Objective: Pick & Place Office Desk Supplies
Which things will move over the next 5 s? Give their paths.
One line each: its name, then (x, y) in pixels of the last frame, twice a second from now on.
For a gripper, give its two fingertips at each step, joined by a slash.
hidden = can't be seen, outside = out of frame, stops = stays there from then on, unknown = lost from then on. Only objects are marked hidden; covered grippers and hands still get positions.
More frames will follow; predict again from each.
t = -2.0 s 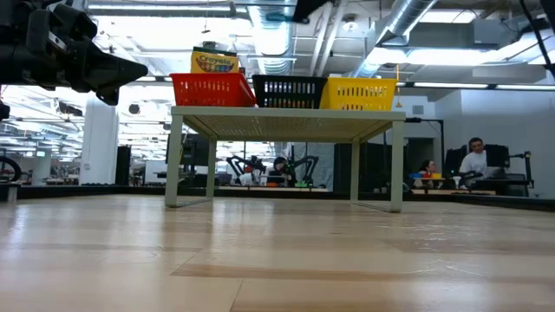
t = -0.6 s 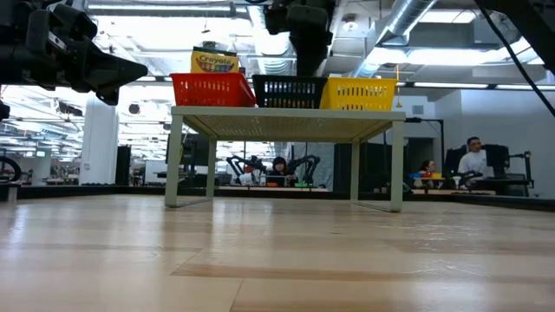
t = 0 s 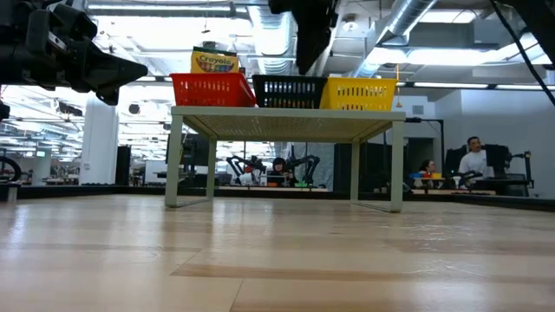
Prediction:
robot's right gripper: (298, 68)/(301, 75) (334, 30)/(335, 49) outside outside outside outside outside outside outside outside outside

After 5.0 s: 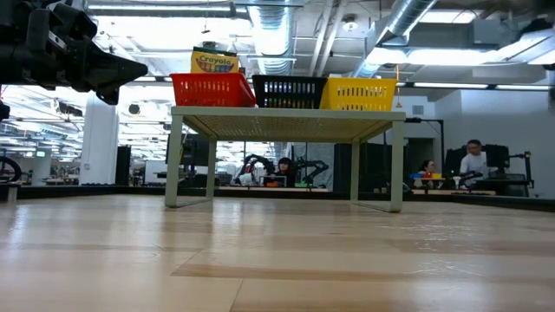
red and black cable: hidden hidden hidden (285, 68) (289, 78) (293, 89) (299, 82) (305, 83) (305, 84) (305, 84) (301, 82)
robot's right gripper: outside outside outside (288, 44)/(288, 44) (289, 76)/(289, 76) (297, 86)/(301, 87) (294, 65)/(301, 74) (298, 74)/(309, 74) (312, 44)/(313, 51) (311, 79)/(312, 73) (314, 79)/(314, 78)

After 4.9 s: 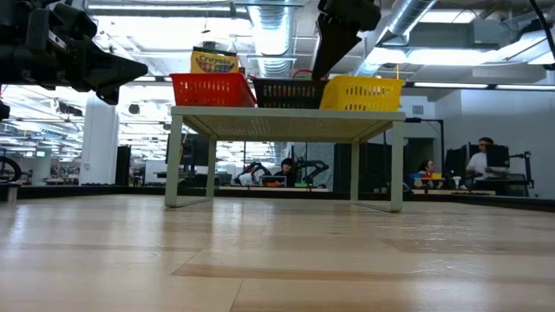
red and black cable: (302, 84) (299, 73) (297, 72) (294, 75) (292, 83) hidden hidden hidden hidden hidden hidden
red looped cable: hidden hidden hidden hidden hidden hidden hidden (539, 267) (548, 278) hidden hidden
robot's right gripper: (313, 80)/(313, 80) (305, 58)/(306, 58) (293, 48)/(293, 48) (287, 54)/(287, 54) (288, 69)/(293, 70) (280, 29)/(291, 41) outside/(402, 57) outside outside outside outside

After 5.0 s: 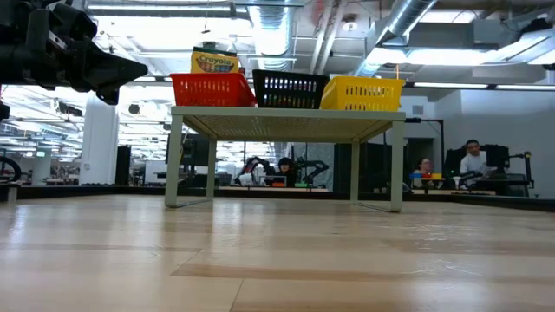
red looped cable: hidden (281, 39) (283, 62) (285, 81) hidden hidden hidden hidden hidden hidden hidden
robot's right gripper: outside (284, 17)/(284, 17) (288, 49)/(288, 49) (287, 51)/(293, 53) (291, 59)/(305, 64) (301, 69)/(316, 77) (297, 64)/(313, 74) outside outside outside (453, 20)/(453, 20)

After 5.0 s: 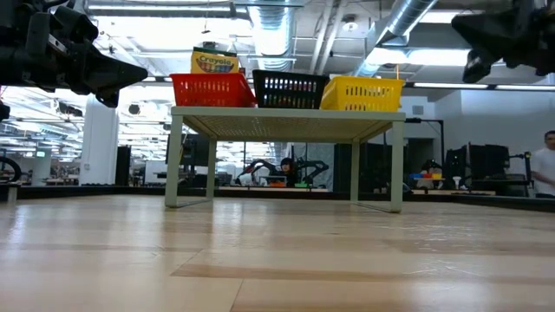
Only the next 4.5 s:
robot's right gripper: (453, 20)/(453, 20) (440, 71)/(440, 71) (432, 78)/(431, 79) stops

